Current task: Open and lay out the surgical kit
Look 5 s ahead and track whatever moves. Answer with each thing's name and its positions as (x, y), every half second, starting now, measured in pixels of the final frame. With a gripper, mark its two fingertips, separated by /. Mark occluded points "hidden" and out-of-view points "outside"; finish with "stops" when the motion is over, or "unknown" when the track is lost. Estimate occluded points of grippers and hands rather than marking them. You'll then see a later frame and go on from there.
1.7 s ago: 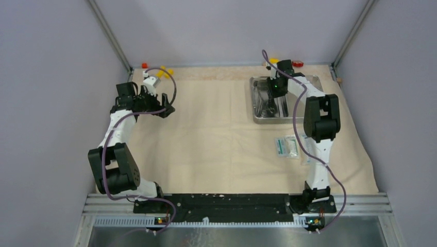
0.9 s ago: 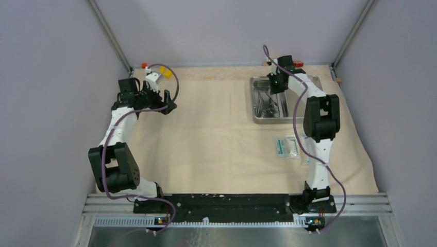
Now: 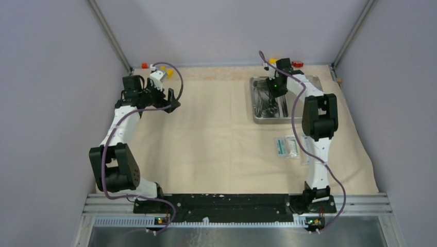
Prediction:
flat metal scalpel handle: (273, 102) (273, 100) (268, 89) (250, 87) (218, 102) (217, 103) (216, 104) (215, 105) (215, 106) (203, 115) (187, 128)
robot's left gripper: (167, 96)/(180, 104) (166, 96)/(180, 104) (168, 94)/(181, 101) (193, 87)/(203, 95) (207, 86)/(212, 90) (211, 91)/(212, 94) (212, 93)/(212, 94) (212, 94)/(212, 94) (212, 96)/(212, 96) (206, 98)/(206, 99) (186, 127)/(187, 127)
robot's right gripper: (270, 99)/(273, 98) (271, 98)/(271, 97) (269, 93)/(269, 93) (246, 81)/(247, 80) (216, 99)/(216, 99) (214, 101)/(214, 101) (213, 101)/(213, 101) (213, 102)/(213, 102) (213, 104)/(213, 104) (216, 111)/(217, 110) (222, 106)/(223, 104)

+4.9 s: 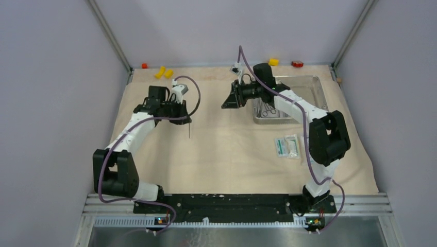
flat metal scalpel handle: (189, 127) (180, 134) (172, 142) (163, 149) (159, 148) stops
robot's left gripper: (190, 120)/(191, 120) (169, 139)/(170, 139) (163, 143)/(164, 143) (164, 144)/(164, 144) (161, 143)/(161, 143) (160, 143)/(161, 143) (159, 143)/(162, 143) (155, 138)/(162, 137) (144, 113)/(158, 114) (136, 102)/(156, 103) (145, 101)/(163, 103)
robot's right gripper: (221, 107)/(222, 106) (225, 106)/(226, 105) (227, 105)/(228, 104) (228, 104)/(230, 103) (229, 104)/(230, 103) (229, 104)/(230, 103) (229, 103)/(230, 102) (235, 100)/(237, 100) (259, 85)/(265, 83) (268, 99)/(275, 97) (270, 99)/(274, 97)

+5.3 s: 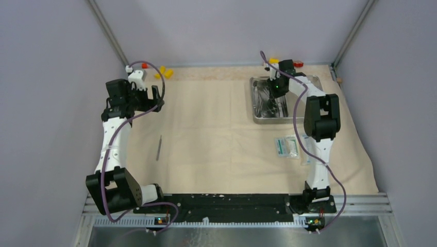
robot's left gripper: (145, 100)/(163, 102) (148, 98)/(165, 101) (149, 97)/(166, 100) (150, 97)/(167, 100) (150, 97)/(167, 100) (150, 97)/(167, 100) (153, 93)/(170, 98) (169, 89)/(184, 96) (182, 88)/(196, 95) stops
robot's right gripper: (271, 98)/(273, 97) (271, 97)/(271, 97) (265, 93)/(269, 92) (256, 90)/(261, 87) (255, 93)/(260, 90) (256, 92)/(258, 90) (257, 88)/(257, 88) (259, 73)/(259, 73) (258, 79)/(262, 77) (256, 92)/(260, 89) (255, 90)/(258, 87)

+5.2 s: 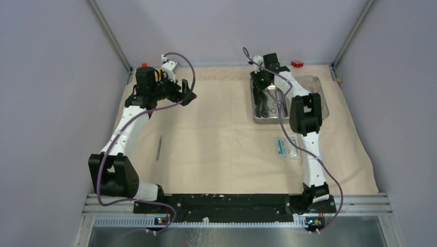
slim metal scalpel handle: (259, 100) (259, 98) (260, 97) (258, 94) (254, 92) (250, 89) (247, 90) (246, 91) (244, 90) (217, 111) (190, 133)
robot's left gripper: (182, 88)/(196, 95) (182, 88)/(196, 95) (183, 89)/(197, 96) (186, 89)/(199, 96) (204, 83)/(217, 89) (236, 80)/(246, 86) (245, 85)/(251, 87) (248, 86)/(251, 87) (248, 86)/(248, 86) (219, 117)/(219, 117) (189, 136)/(189, 136)
robot's right gripper: (254, 90)/(258, 87) (256, 88)/(257, 88) (258, 88)/(259, 88) (259, 75)/(259, 75) (259, 67)/(259, 67) (250, 73)/(250, 73) (245, 74)/(245, 74) (245, 76)/(245, 76) (244, 76)/(245, 76) (240, 94)/(246, 90) (241, 102)/(246, 98)

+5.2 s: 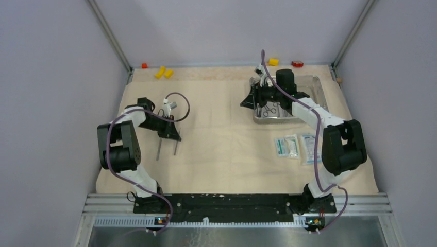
slim metal scalpel handle: (177, 143) (172, 146) (169, 148) (167, 150) stops
robot's left gripper: (181, 139)/(181, 139) (172, 143)/(172, 143) (169, 146)/(169, 146) (170, 148)/(170, 148) (169, 148)/(170, 148) (169, 148)/(169, 148) (166, 148)/(166, 148) (164, 147)/(166, 146) (157, 135)/(165, 135) (156, 118)/(166, 119) (159, 115)/(168, 116)
robot's right gripper: (240, 104)/(246, 101) (240, 105)/(246, 101) (241, 105)/(246, 102) (240, 107)/(245, 104) (240, 107)/(245, 104) (241, 107)/(245, 104) (241, 108)/(245, 106) (241, 108)/(245, 105) (252, 90)/(260, 87) (261, 94)/(269, 90) (258, 96)/(264, 93)

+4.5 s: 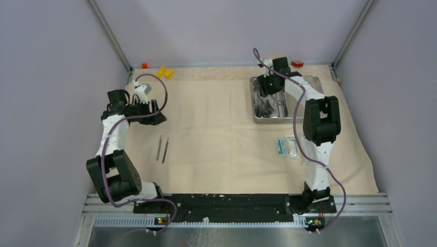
robot's right gripper: (260, 95)/(269, 91) (258, 97)/(264, 94) (259, 98)/(261, 96) (260, 91)/(261, 91) (262, 84)/(263, 84) (261, 92)/(265, 91) (265, 93)/(265, 92) (265, 87)/(265, 87) stops

